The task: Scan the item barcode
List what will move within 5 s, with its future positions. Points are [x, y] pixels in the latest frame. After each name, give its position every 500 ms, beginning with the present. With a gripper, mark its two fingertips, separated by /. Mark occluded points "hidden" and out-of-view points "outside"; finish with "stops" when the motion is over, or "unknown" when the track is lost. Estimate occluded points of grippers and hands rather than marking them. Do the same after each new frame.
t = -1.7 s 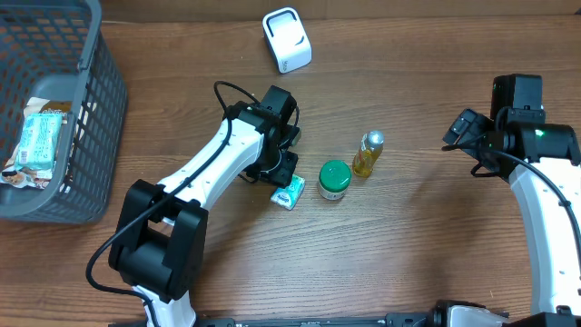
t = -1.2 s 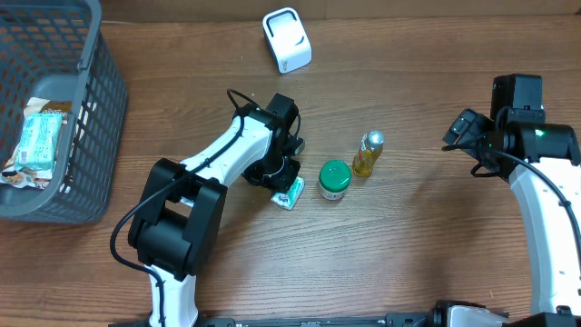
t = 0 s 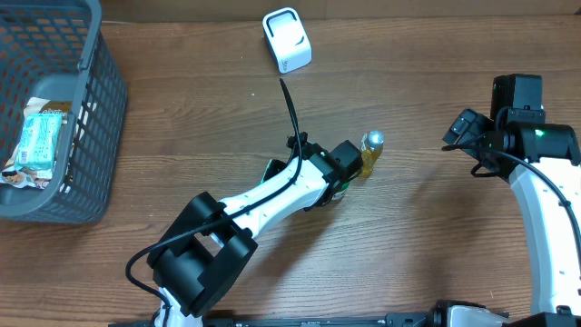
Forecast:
small teal tissue pack: [275, 174] [274, 178] [274, 179] [273, 181] [270, 184] [267, 188] [267, 188] [266, 188] hidden hidden [290, 194]
robot's left gripper: [267, 181]/[268, 181] [267, 183]/[267, 183] [268, 185]/[271, 186] [267, 185]/[271, 186] [272, 182]/[274, 183] [269, 163]/[273, 164] [252, 180]/[260, 181] [261, 189]/[262, 189] [273, 187]/[273, 188] [284, 195]/[284, 196] [281, 194]/[288, 199]

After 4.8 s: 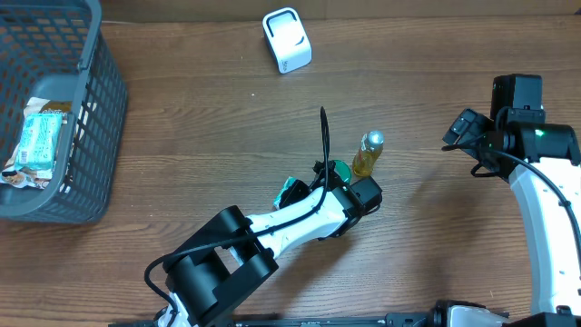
small teal tissue pack: [290, 193] [290, 194] [292, 196] hidden [310, 211] stops
robot's left gripper: [283, 195]/[287, 198] [283, 196]/[287, 199] [291, 198]/[297, 203] [300, 195]/[306, 199] [292, 191]/[315, 206] [299, 198]/[303, 201] [292, 195]/[292, 195] [300, 196]/[300, 196] [301, 202]/[301, 202] [284, 194]/[285, 194] [301, 192]/[302, 192]

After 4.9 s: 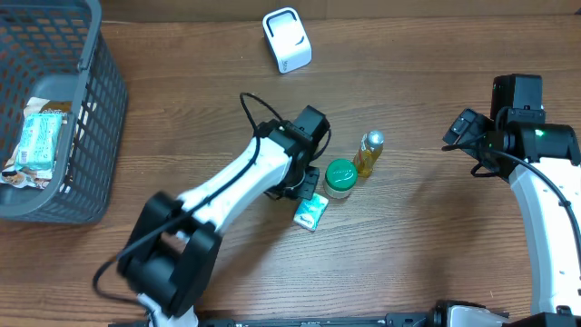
green-lidded jar: [340, 178] [341, 178] [341, 178] [341, 178] [341, 178] [341, 178] [340, 176] [328, 162] stops
robot's left gripper: [296, 193]/[296, 193] [308, 210]/[321, 218] [306, 212]/[319, 220] [312, 215]/[321, 221] [313, 213]/[322, 220] [317, 214]/[321, 218] [302, 209]/[303, 209] [287, 193]/[288, 193] [302, 175]/[303, 175] [301, 175]/[301, 175] [294, 194]/[301, 200]

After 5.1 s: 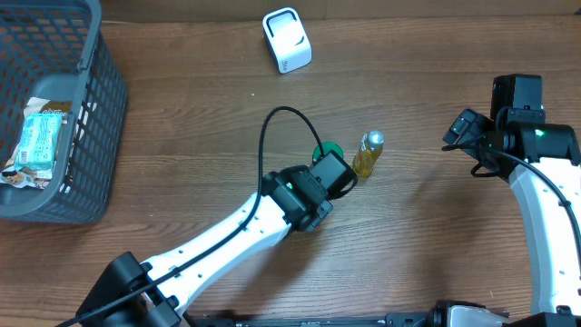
small teal tissue pack: hidden hidden hidden hidden hidden [304, 163] [306, 162] [312, 171] [313, 175] [315, 178] [316, 180]
robot's left gripper: [297, 192]/[307, 201] [298, 201]/[310, 214] [300, 208]/[309, 221] [297, 211]/[297, 211] [291, 171]/[292, 171] [302, 168]/[303, 168] [305, 168]/[305, 168] [312, 177]/[312, 177] [303, 180]/[314, 179] [304, 182]/[317, 181] [305, 184]/[312, 183]

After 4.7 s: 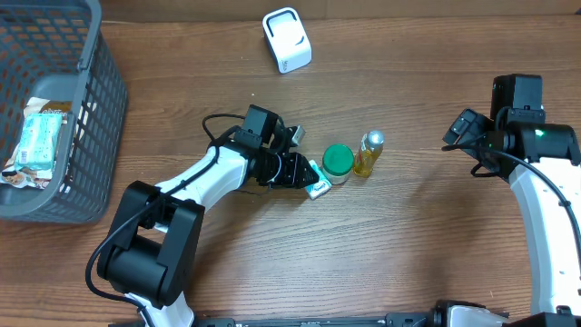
small teal tissue pack: [315, 180] [316, 181] [312, 179] [308, 178] [306, 177] [304, 177] [295, 178] [290, 178] stops
robot's left gripper: [305, 180]/[315, 180] [308, 188]/[314, 189] [275, 177]/[284, 178] [291, 171]/[300, 174] [300, 173]/[305, 174] [300, 178]/[300, 178] [278, 177]/[278, 178] [284, 170]/[290, 171] [293, 172]/[300, 173] [289, 178]/[298, 179] [288, 175]/[298, 176]

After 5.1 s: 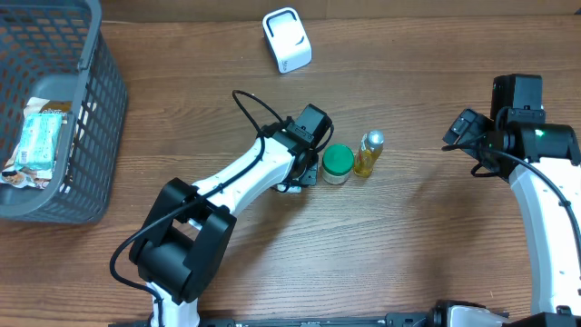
small teal tissue pack: [290, 178] [284, 178] [284, 178] [284, 178] [284, 178] [296, 168] [307, 159] [311, 157] [315, 156] [316, 161] [308, 161]
robot's left gripper: [289, 176]/[299, 176] [280, 176]/[289, 177] [282, 174]/[292, 176] [281, 176]/[293, 178] [285, 175]/[289, 176] [295, 175]/[295, 175] [307, 151]/[308, 151] [314, 151]/[314, 151] [313, 153]/[314, 153] [316, 162]/[316, 162] [300, 155]/[300, 155]

